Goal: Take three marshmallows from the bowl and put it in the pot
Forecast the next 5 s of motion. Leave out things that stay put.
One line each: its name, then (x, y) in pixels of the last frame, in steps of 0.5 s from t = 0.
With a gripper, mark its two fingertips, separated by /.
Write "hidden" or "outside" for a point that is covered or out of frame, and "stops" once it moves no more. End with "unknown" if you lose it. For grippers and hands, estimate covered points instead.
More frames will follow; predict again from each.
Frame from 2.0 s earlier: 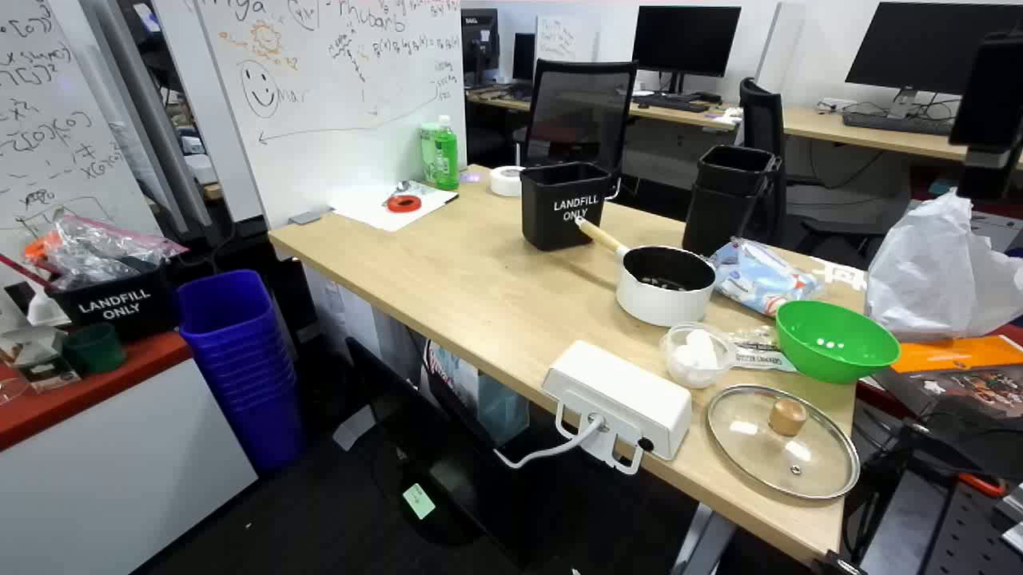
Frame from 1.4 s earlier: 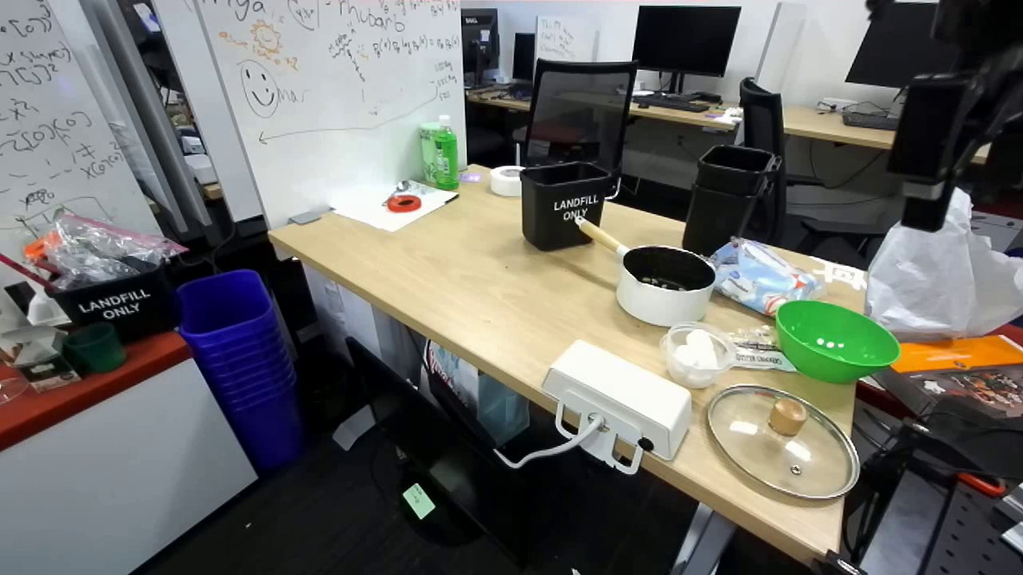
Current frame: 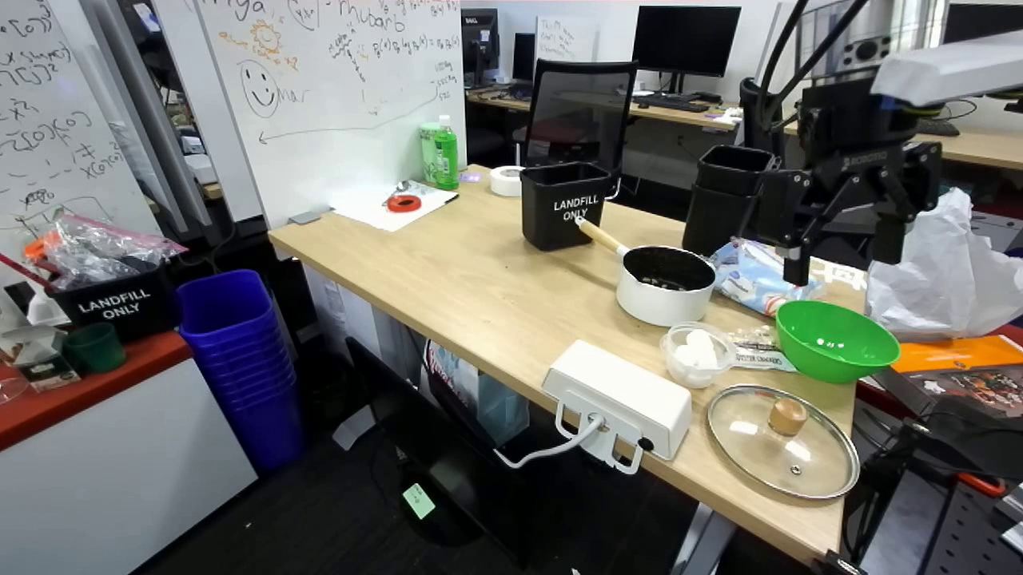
gripper: (879, 259)/(798, 280) (802, 300)/(726, 310) (761, 328)/(691, 331) (742, 329)/(676, 329) (742, 326)/(676, 325) (745, 329)/(679, 327) (747, 336)/(686, 334) (731, 342)/(701, 342) (727, 341)/(689, 339) stops

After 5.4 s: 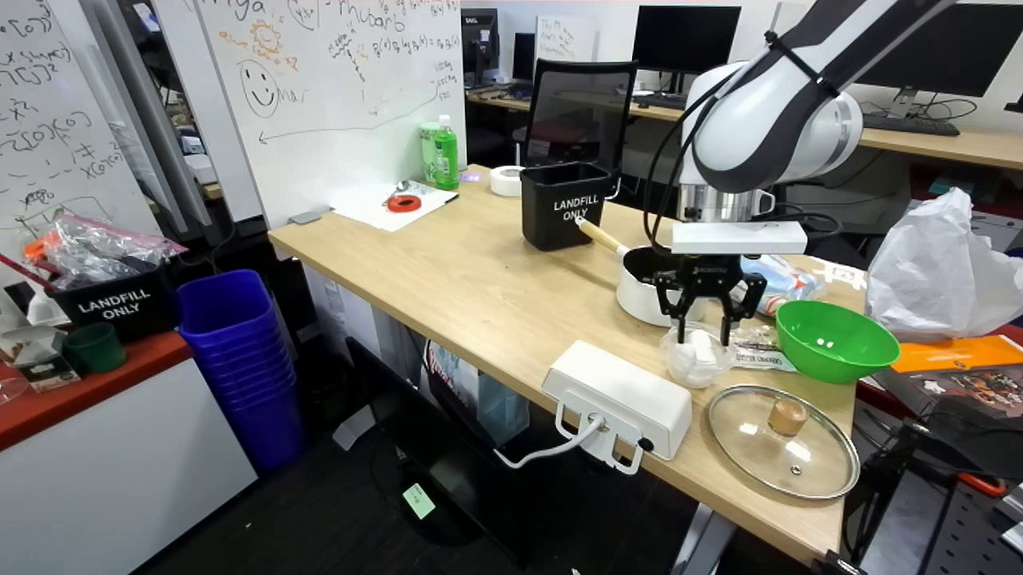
white marshmallow: (699, 342) (699, 341) (699, 340) (700, 339) (701, 339) (704, 332) (703, 316) (696, 292) (691, 274) (689, 265) (686, 256)
white marshmallow: (686, 355) (685, 354) (684, 353) (686, 352) (688, 351) (691, 345) (690, 330) (681, 305) (675, 285) (671, 276) (668, 266)
white marshmallow: (706, 358) (706, 357) (707, 356) (709, 355) (712, 355) (716, 348) (716, 334) (708, 310) (702, 292) (697, 284) (693, 275)
gripper: (722, 342)/(682, 341) (720, 342)/(681, 340) (718, 342)/(678, 341) (712, 342)/(687, 341) (711, 342)/(688, 341) (716, 337)/(693, 336) (716, 322)/(693, 321) (709, 303)/(687, 301) (701, 270)/(680, 266) (696, 259)/(676, 254) (695, 259)/(676, 253)

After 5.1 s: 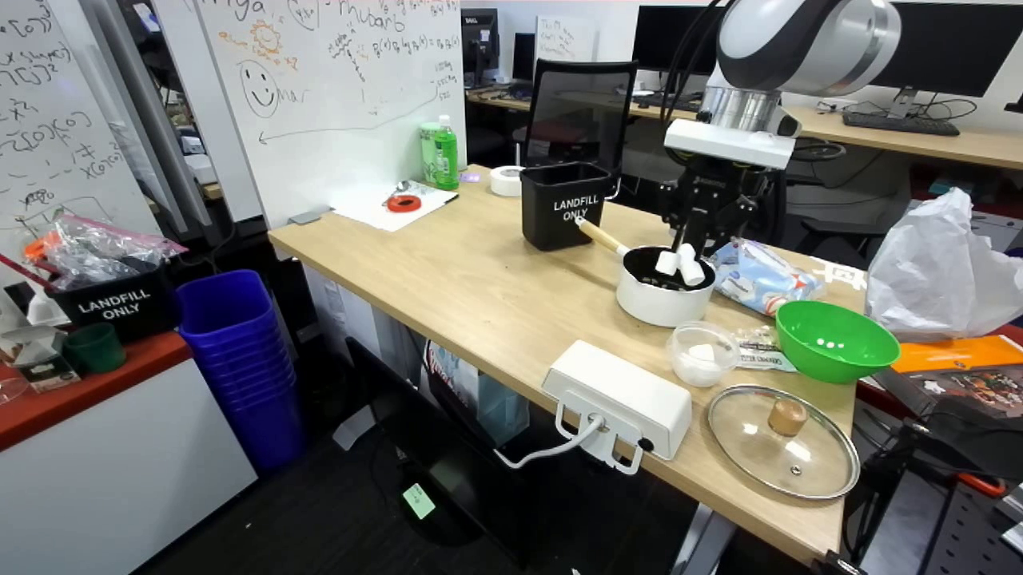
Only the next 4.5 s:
white marshmallow: (686, 254) (682, 242) (672, 226) (676, 253) (674, 263) (678, 284) stops
white marshmallow: (667, 264) (662, 252) (654, 232) (658, 258) (653, 268) (638, 275) stops
white marshmallow: (692, 273) (686, 261) (674, 243) (678, 269) (674, 278) (668, 289) stops
gripper: (695, 259)/(676, 253) (691, 248)/(672, 241) (679, 229)/(664, 222) (684, 258)/(670, 250) (681, 266)/(667, 259) (686, 270)/(658, 256) (694, 256)/(654, 235) (717, 255)/(669, 239) (730, 258)/(677, 244) (730, 258)/(677, 244)

